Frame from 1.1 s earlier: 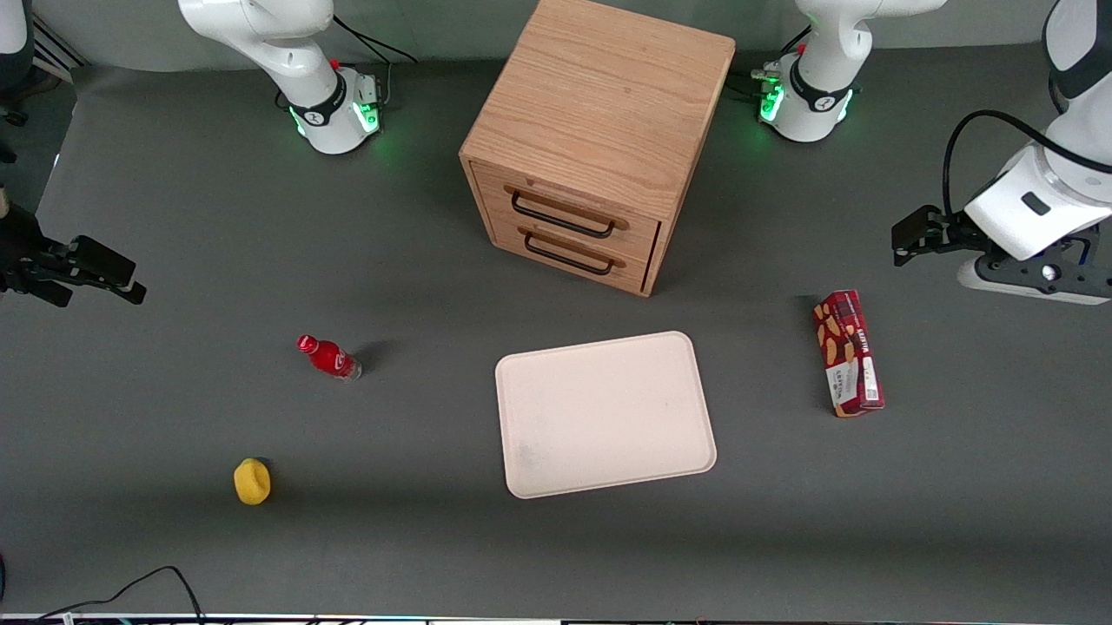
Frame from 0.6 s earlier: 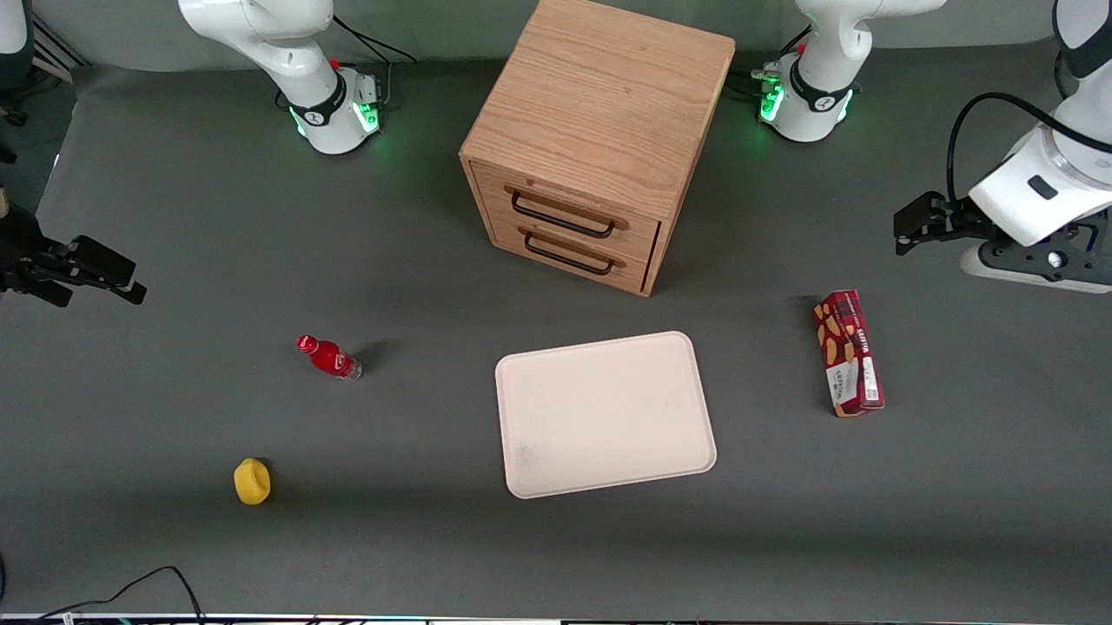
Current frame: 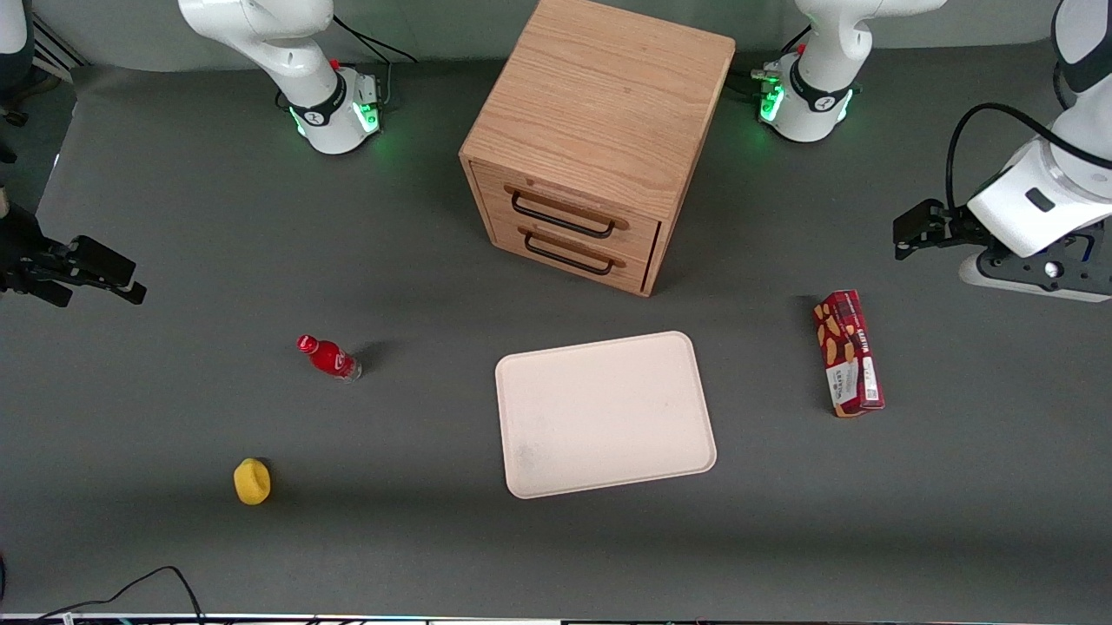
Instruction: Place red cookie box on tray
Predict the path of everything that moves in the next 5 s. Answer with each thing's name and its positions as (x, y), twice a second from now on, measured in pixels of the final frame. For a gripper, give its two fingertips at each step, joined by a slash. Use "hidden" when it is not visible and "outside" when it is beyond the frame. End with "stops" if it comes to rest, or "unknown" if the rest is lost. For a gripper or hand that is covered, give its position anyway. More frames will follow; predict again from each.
red cookie box: (848, 352) (848, 352) (848, 352) (848, 352) (848, 352) (847, 354) (845, 356) (843, 357) (781, 366) (713, 376) (685, 382)
gripper: (900, 254)/(976, 264) (901, 257)/(976, 267) (892, 264)/(964, 274) (871, 340)/(931, 347) (863, 374)/(915, 377) (849, 365)/(897, 366) (855, 348)/(867, 348) (845, 353)/(850, 353) (822, 356)/(823, 356) (707, 373)/(708, 373) (688, 387)/(690, 387)

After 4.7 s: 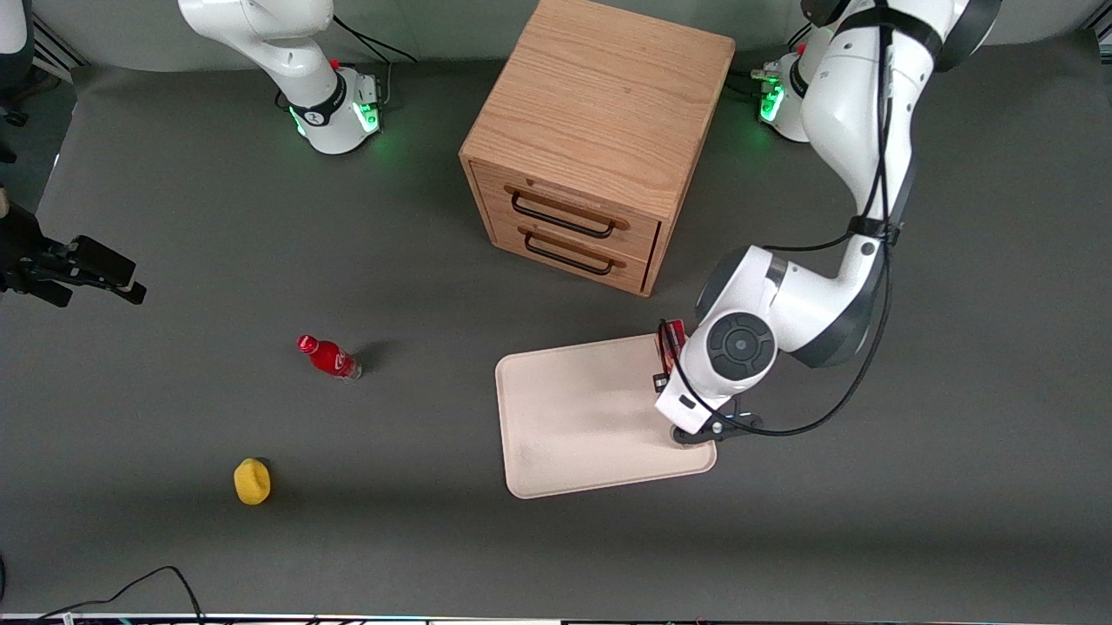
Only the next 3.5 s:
gripper: (685, 383)/(686, 383) (685, 392)/(702, 389) (790, 356)/(853, 348) (977, 275)/(1053, 267) (965, 251)/(1040, 247) (900, 275)/(970, 269) (905, 273)/(974, 268) (913, 272)/(981, 265)

